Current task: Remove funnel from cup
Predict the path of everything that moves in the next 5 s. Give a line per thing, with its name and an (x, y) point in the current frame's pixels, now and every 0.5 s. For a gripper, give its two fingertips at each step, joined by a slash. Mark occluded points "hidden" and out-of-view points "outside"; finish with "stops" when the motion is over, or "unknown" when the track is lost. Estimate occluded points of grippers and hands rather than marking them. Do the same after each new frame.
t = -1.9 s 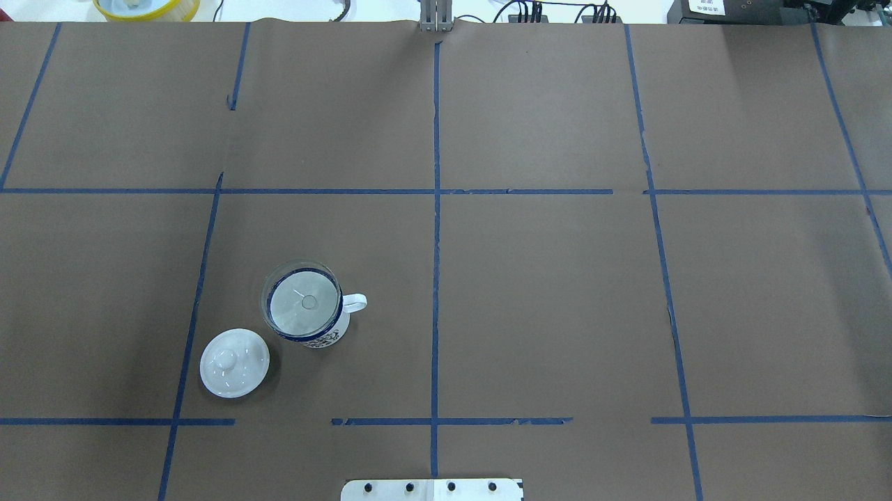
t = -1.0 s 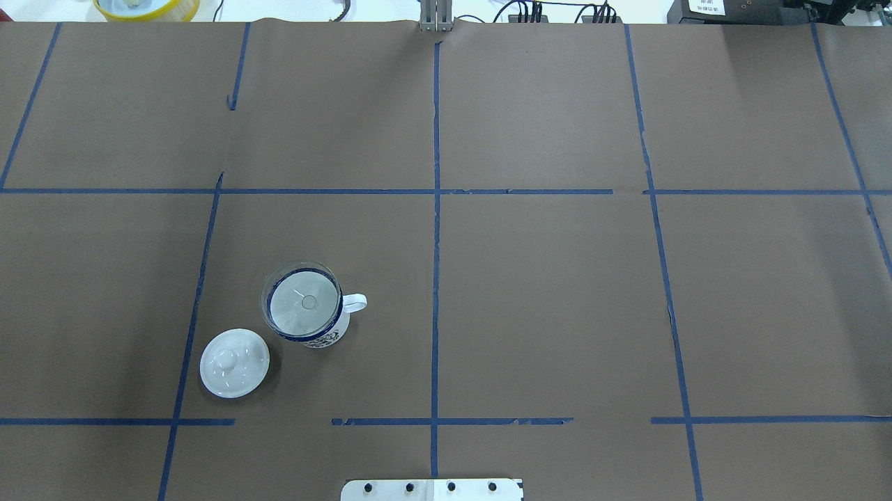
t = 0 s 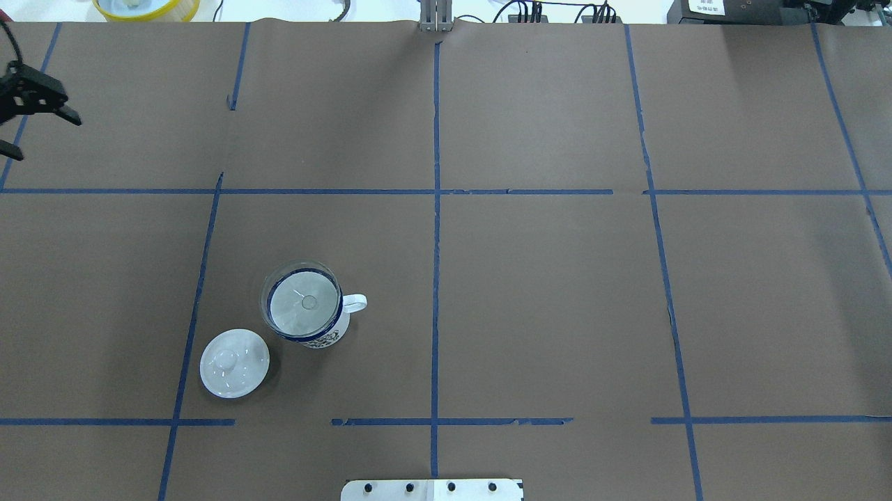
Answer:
clear glass funnel: (302, 301) (302, 301) (302, 301) (302, 301) (302, 301) (302, 301) (302, 301) (302, 303) (300, 305) (292, 269) (286, 181)
robot's left gripper: (18, 155)/(73, 124) (178, 185)/(223, 142) (261, 251)/(300, 203) (287, 294)/(321, 247) (298, 293)/(328, 250) (305, 290)/(330, 254) (311, 291)/(330, 263) (314, 288)/(329, 268) (321, 279)/(323, 277) (312, 249)/(314, 247) (305, 145)/(307, 142)

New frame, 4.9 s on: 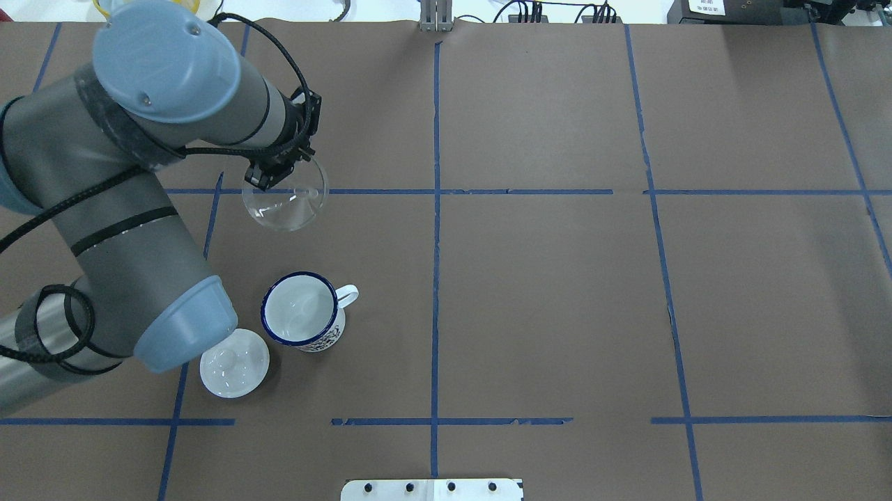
clear glass funnel: (284, 191) (292, 129) (290, 126) (288, 123) (293, 136) (293, 143) stops
robot's left gripper: (306, 162)/(307, 159) (307, 92)/(308, 89) (285, 85)/(286, 83) (285, 91)/(286, 89) (292, 109)/(293, 107) (293, 116)/(294, 115) (289, 128)/(295, 106) (281, 146)/(294, 102) (240, 195)/(272, 156) (163, 272)/(210, 236) (165, 375)/(217, 341)

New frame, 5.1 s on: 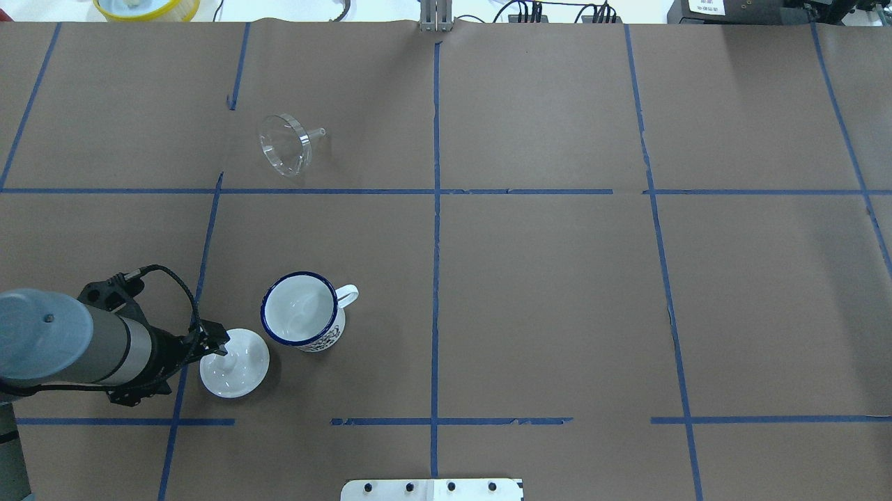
white round lid: (234, 363) (234, 363) (234, 363) (234, 363) (234, 363) (233, 359) (225, 326) (244, 303) (268, 293) (288, 297) (291, 302)
robot's left gripper: (169, 382)/(220, 348) (193, 391)/(243, 357) (203, 385)/(250, 353) (205, 380)/(248, 352) (209, 376)/(246, 352) (221, 368)/(239, 355) (191, 330)/(210, 315) (216, 302)/(236, 286) (261, 297)/(280, 281) (274, 299)/(293, 283) (279, 305)/(297, 290)

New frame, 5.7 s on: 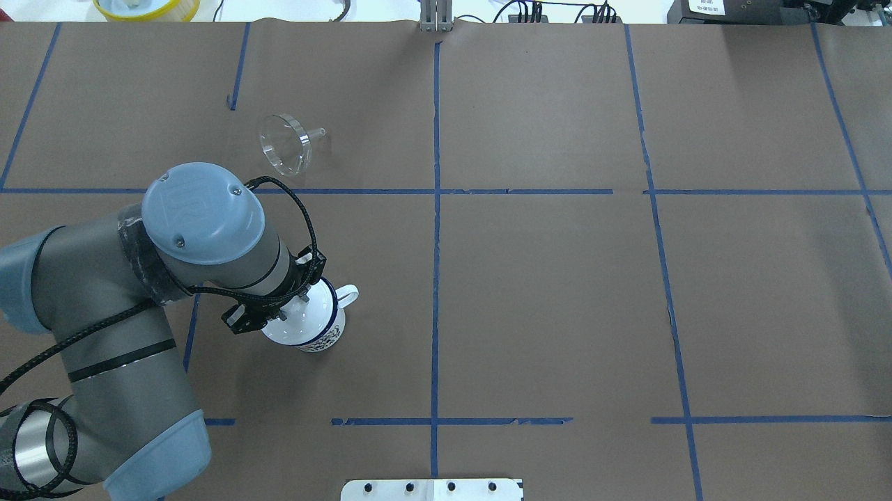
robot's left gripper: (283, 314)/(301, 298) (283, 315)/(302, 300) (281, 315)/(303, 297) (267, 323)/(318, 283) (249, 301)/(306, 265) (116, 198)/(185, 178) outside outside outside outside outside

